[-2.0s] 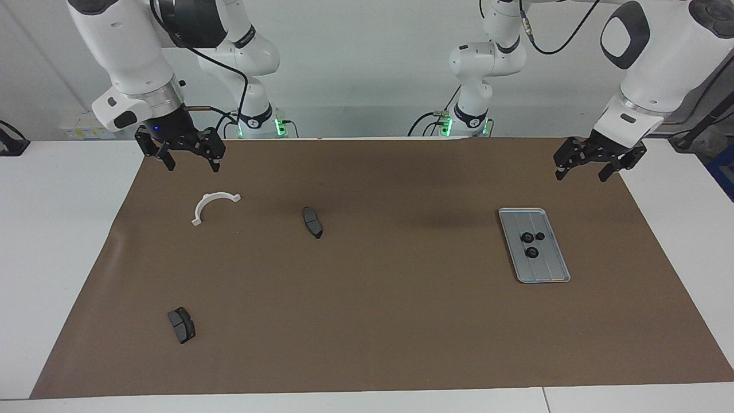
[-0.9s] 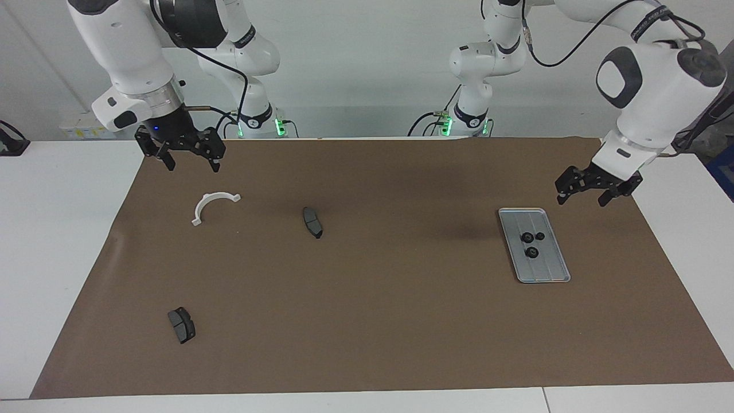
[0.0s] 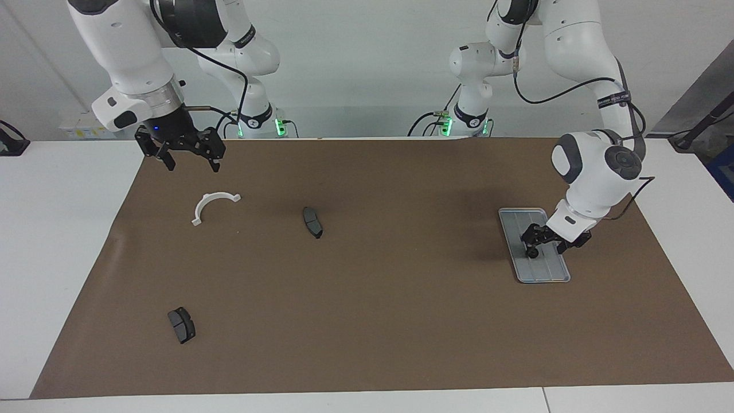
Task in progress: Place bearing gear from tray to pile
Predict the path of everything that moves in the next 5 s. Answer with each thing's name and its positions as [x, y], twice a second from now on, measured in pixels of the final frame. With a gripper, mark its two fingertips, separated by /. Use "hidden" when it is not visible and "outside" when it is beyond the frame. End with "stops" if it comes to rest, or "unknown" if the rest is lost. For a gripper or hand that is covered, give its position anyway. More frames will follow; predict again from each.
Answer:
black bearing gear: [532, 252] [532, 252] [532, 252] [532, 252] [532, 252] [533, 253] [516, 255] [450, 250] [400, 234] [380, 238] [380, 239]
robot's left gripper: [531, 250]/[559, 252] [525, 249]/[549, 250] [523, 250]/[543, 251] [525, 250]/[540, 251] [527, 250]/[538, 251] [527, 251]/[538, 251] [528, 257]/[539, 257] [443, 247]/[454, 246] [391, 231]/[402, 230] [367, 234]/[386, 232] [401, 240]/[429, 234]
robot's right gripper: [173, 167]/[214, 168] [173, 167]/[214, 168] [173, 167]/[214, 168] [173, 167]/[214, 168] [173, 167]/[214, 168] [172, 168]/[214, 169] [172, 169]/[214, 170] [173, 169]/[214, 171] [175, 171]/[216, 172] [176, 177]/[217, 179] [203, 188]/[244, 187]

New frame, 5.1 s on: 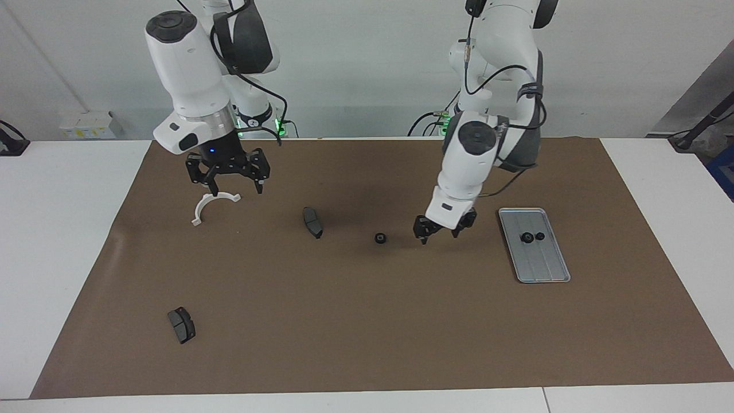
black bearing gear: [380, 239] [380, 239] [380, 239] [380, 239] [380, 239] [380, 239] [380, 239] [380, 239] [377, 240] [357, 246] [281, 257]
black bearing gear: [528, 237] [528, 237] [528, 237] [528, 237] [528, 237] [528, 237] [528, 237] [530, 243] [519, 244] [496, 244] [426, 233]
robot's left gripper: [431, 242]/[459, 236] [508, 239]/[537, 237] [515, 241]/[540, 241] [517, 239]/[540, 239] [516, 240]/[536, 241] [519, 241]/[533, 241] [521, 242]/[532, 242] [526, 246]/[538, 246] [517, 247]/[529, 247] [494, 248]/[506, 247] [417, 234]/[429, 232]
robot's right gripper: [220, 194]/[261, 192] [293, 215]/[331, 211] [334, 223]/[368, 219] [360, 229]/[391, 225] [366, 241]/[396, 238] [366, 241]/[394, 239] [371, 242]/[390, 240] [373, 240]/[391, 239] [376, 241]/[387, 240] [350, 250]/[362, 250] [272, 259]/[285, 259]

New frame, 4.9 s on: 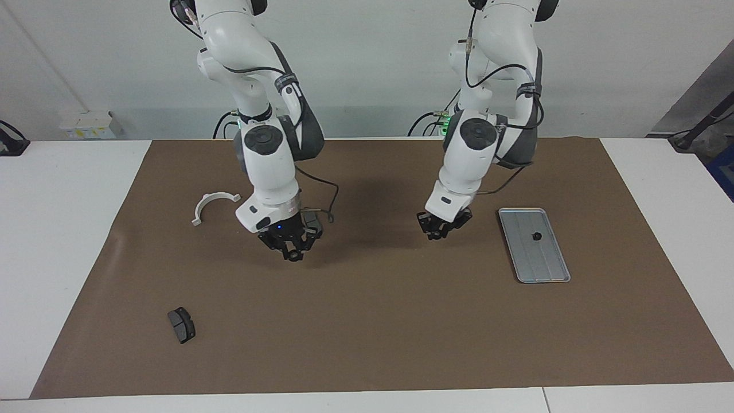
black bearing gear: [294, 256] [243, 257] [228, 249] stops
black bearing gear: [436, 235] [396, 231] [385, 239] [385, 239] [385, 239] [385, 239] [385, 239] [385, 239] [385, 239] [383, 240] [365, 243]
robot's left gripper: [429, 238]/[441, 236] [386, 234]/[398, 233] [374, 232]/[395, 230] [408, 245]/[433, 241] [496, 238]/[522, 236] [521, 234]/[540, 234] [524, 234]/[529, 234] [534, 234]/[538, 234] [543, 233]/[547, 233] stops
robot's right gripper: [284, 257]/[297, 258] [230, 259]/[243, 259] [221, 250]/[233, 250] [216, 247]/[241, 246] [258, 243]/[292, 242] [318, 235]/[351, 233] [360, 239]/[392, 237] [372, 242]/[399, 240] [377, 242]/[398, 241] [378, 242]/[389, 241] [364, 248]/[376, 247]

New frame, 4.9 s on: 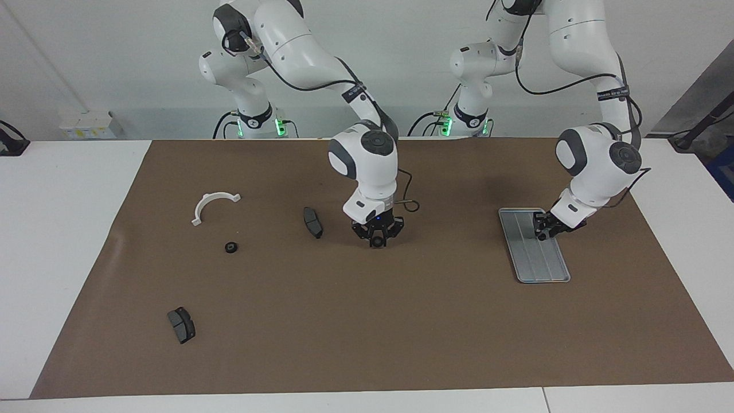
black bearing gear: [377, 242] [310, 244] [277, 236] [267, 233] stops
small black bearing gear: [541, 236] [538, 236] [537, 238] [524, 242] [446, 239] [393, 232] [383, 236] stops
robot's left gripper: [539, 235]/[552, 236] [536, 236]/[548, 237] [537, 237]/[546, 237] [528, 245]/[535, 245] [436, 238]/[444, 237] [385, 234]/[393, 233] [375, 238]/[395, 235] [439, 237]/[464, 231] [541, 203]/[574, 202] [558, 164]/[597, 164] [556, 173]/[596, 173]
robot's right gripper: [371, 245]/[383, 245] [304, 246]/[316, 247] [270, 238]/[282, 239] [260, 235]/[273, 235] [249, 234]/[280, 234] [240, 232]/[274, 233] [242, 233]/[277, 234] [286, 237]/[321, 233] [338, 232]/[372, 230] [367, 239]/[398, 239] [371, 240]/[397, 240]

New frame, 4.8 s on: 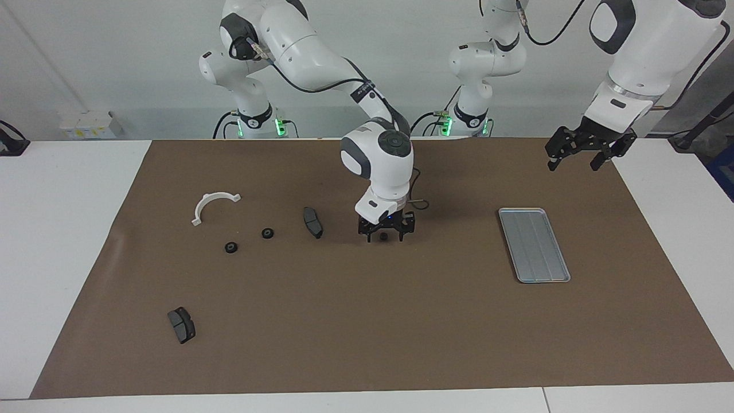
small black bearing gear: [383, 236] [383, 236] [383, 236] [384, 236] [386, 239] [340, 257] [279, 272] [262, 287] [258, 297] stops
robot's left gripper: [556, 167]/[595, 166] [559, 181]/[598, 180] [575, 182]/[614, 179] [577, 178]/[616, 176] [574, 178]/[613, 176] [562, 177]/[601, 176] stops
robot's right gripper: [370, 240]/[399, 240] [373, 240]/[392, 240] [378, 235]/[396, 235] [380, 236]/[391, 236] [383, 239]/[391, 239] [341, 258]/[349, 259] [268, 271]/[277, 272] [255, 286]/[264, 286] [245, 294]/[268, 295] [225, 275]/[261, 276] [177, 209]/[217, 211]

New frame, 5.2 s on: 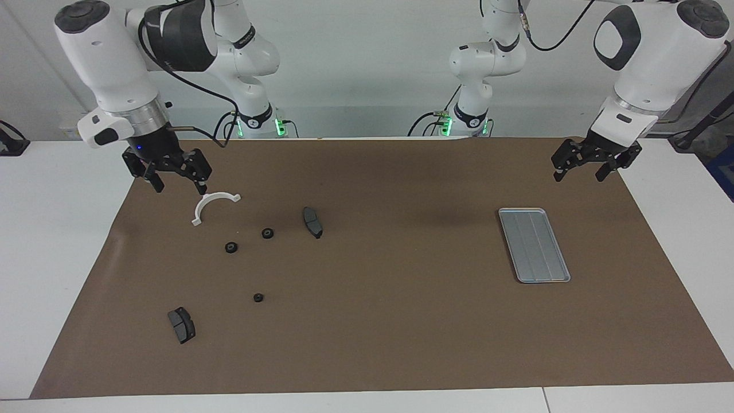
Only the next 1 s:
robot's right gripper: [161, 189]/[201, 191] [148, 166]/[189, 170] [153, 167]/[194, 169]

